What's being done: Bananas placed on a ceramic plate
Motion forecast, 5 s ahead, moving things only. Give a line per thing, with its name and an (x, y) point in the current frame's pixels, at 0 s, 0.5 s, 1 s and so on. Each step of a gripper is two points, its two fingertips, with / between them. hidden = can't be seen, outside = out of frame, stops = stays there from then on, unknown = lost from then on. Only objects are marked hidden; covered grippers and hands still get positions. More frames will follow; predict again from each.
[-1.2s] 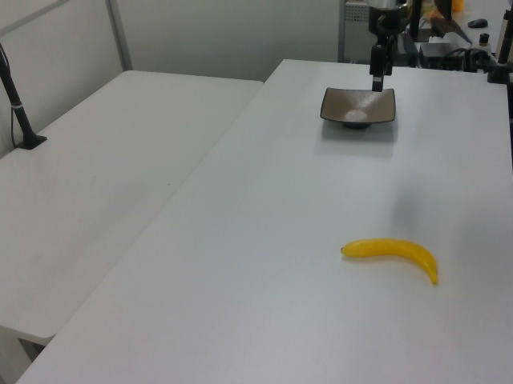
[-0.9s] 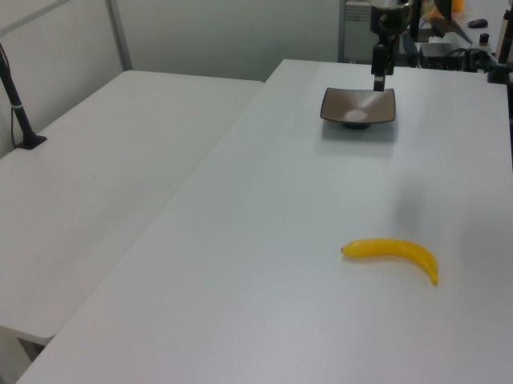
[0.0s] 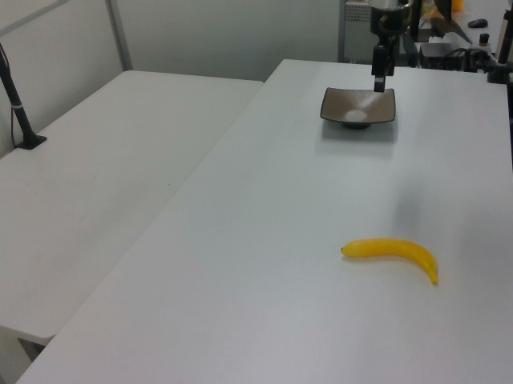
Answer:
yellow banana: (394, 252) (394, 252) (394, 252) (394, 252) (394, 252) (394, 252) (394, 252) (393, 253) (391, 252) (379, 230) (361, 181)
gripper: (388, 76)/(379, 91) (391, 89)/(382, 104) (399, 129)/(393, 147) (387, 159)/(384, 179) (387, 187)/(387, 209) (380, 215)/(379, 238) (390, 230)/(392, 254) (390, 245)/(391, 264) (390, 252)/(391, 260) (377, 234)/(377, 241) (358, 180)/(357, 187)

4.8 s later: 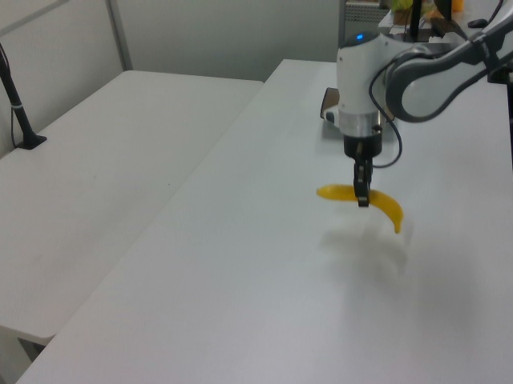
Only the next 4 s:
yellow banana: (366, 200) (353, 146) (354, 100) (360, 82) (360, 91) (360, 110) (356, 109) (365, 109) (366, 109)
gripper: (365, 200)/(364, 207) (351, 145)/(348, 151) (355, 98)/(351, 104) (364, 82)/(359, 87) (364, 81)/(356, 90) (364, 77)/(352, 93) (364, 77)/(349, 90) (374, 76)/(361, 90) (389, 78)/(378, 92)

